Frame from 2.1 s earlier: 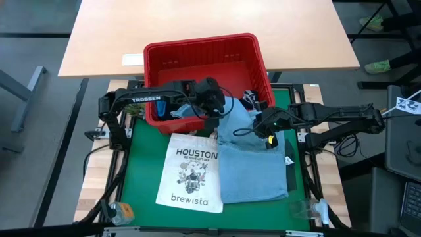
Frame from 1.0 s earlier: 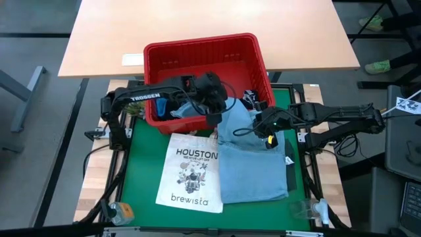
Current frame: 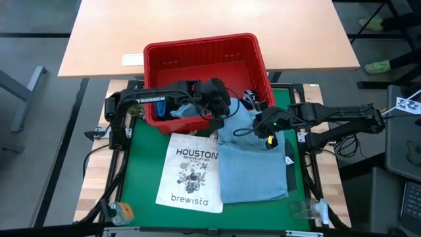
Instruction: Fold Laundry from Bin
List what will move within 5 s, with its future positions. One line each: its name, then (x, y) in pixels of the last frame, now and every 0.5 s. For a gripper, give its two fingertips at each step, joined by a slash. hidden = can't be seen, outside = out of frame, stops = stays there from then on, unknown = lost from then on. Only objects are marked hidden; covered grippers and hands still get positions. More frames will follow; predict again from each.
robot's left gripper: (228, 113)/(228, 114) (229, 126)/(229, 126) (229, 157)/(229, 157) (229, 168)/(229, 169) (233, 161)/(233, 167) (238, 135)/(239, 140) (232, 106)/(235, 109) (227, 110)/(231, 113) (233, 113)/(236, 115) (232, 111)/(235, 113) (230, 128)/(232, 131)
robot's right gripper: (251, 130)/(249, 124) (255, 125)/(254, 119) (254, 124)/(253, 117) (246, 134)/(245, 128) (249, 134)/(247, 128) (258, 133)/(257, 127) (270, 125)/(269, 119) stops

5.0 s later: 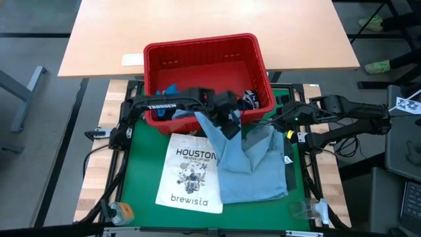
light blue long-sleeved shirt: (243, 155) (243, 155) (243, 156) (243, 156) (240, 158) (234, 157) stops
robot's left gripper: (230, 128)/(232, 131) (231, 128)/(233, 131) (235, 123)/(237, 126) (237, 127)/(237, 127) (217, 150)/(217, 150) (190, 183)/(190, 183) (179, 186)/(182, 191) (201, 170)/(202, 175) (202, 115)/(203, 119) (198, 104)/(198, 108) (194, 104)/(194, 108)

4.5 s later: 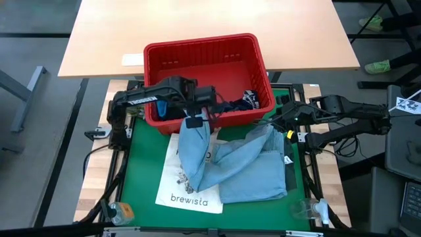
robot's left gripper: (198, 104)/(198, 108) (194, 104)/(194, 108) (195, 100)/(193, 108) (199, 101)/(197, 109) (202, 108)/(199, 116) (204, 116)/(201, 121) (205, 120)/(205, 121) (205, 128)/(205, 128) (205, 136)/(205, 136) (213, 120)/(212, 126) (210, 115)/(210, 124)

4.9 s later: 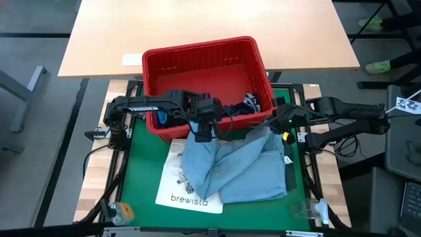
red plastic bin: (207, 87) (207, 87) (207, 87) (207, 86) (208, 85) (208, 82) (207, 76) (207, 71) stops
bright blue and black garment: (173, 110) (173, 110) (173, 110) (173, 109) (173, 107) (173, 102) (174, 93) (176, 86) stops
navy garment with white lettering: (239, 107) (239, 107) (239, 107) (239, 107) (238, 106) (237, 104) (236, 98) (235, 94) stops
robot's left gripper: (212, 116)/(212, 125) (209, 117)/(209, 126) (207, 120)/(207, 127) (205, 125)/(205, 126) (192, 138)/(192, 139) (189, 115)/(189, 116) (187, 104)/(187, 105) (196, 96)/(196, 97) (187, 83)/(187, 83) (174, 109)/(175, 110) (155, 135)/(156, 136)
robot's right gripper: (268, 125)/(266, 119) (268, 125)/(266, 120) (268, 125)/(266, 120) (268, 125)/(266, 119) (267, 125)/(265, 119) (266, 125)/(264, 119) (266, 125)/(264, 119) (266, 130)/(264, 124) (266, 133)/(264, 128) (266, 136)/(264, 130) (256, 145)/(254, 139)

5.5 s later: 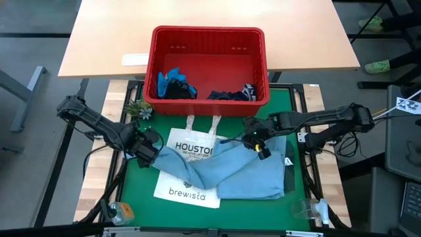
light blue long-sleeved shirt: (225, 166) (225, 166) (226, 166) (225, 158) (225, 156) (225, 156) (225, 155) (225, 152) (225, 150) (225, 149) (228, 154)
robot's left gripper: (145, 144)/(146, 145) (149, 147)/(150, 148) (150, 146)/(153, 151) (169, 144)/(173, 150) (178, 137)/(181, 141) (194, 140)/(196, 145) (197, 141)/(197, 141) (192, 126)/(192, 126) stops
robot's right gripper: (246, 146)/(243, 141) (246, 149)/(243, 144) (240, 138)/(240, 137) (238, 114)/(238, 114) (238, 115)/(238, 115) (238, 115)/(238, 115) (238, 115)/(238, 115) (237, 118)/(237, 116) (233, 132)/(232, 124) (243, 161)/(242, 153) (250, 173)/(249, 166)

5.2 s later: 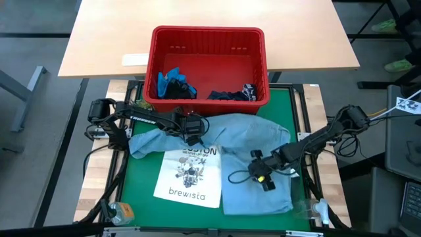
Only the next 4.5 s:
robot's left gripper: (191, 123)/(191, 123) (190, 123)/(190, 124) (191, 126)/(193, 131) (200, 125)/(202, 130) (200, 124)/(203, 129) (209, 122)/(212, 127) (207, 122)/(209, 128) (180, 124)/(182, 130) (175, 128)/(176, 133) (178, 130)/(179, 136)
robot's right gripper: (254, 181)/(251, 174) (259, 189)/(255, 182) (259, 189)/(255, 182) (249, 191)/(244, 184) (247, 188)/(242, 181) stops

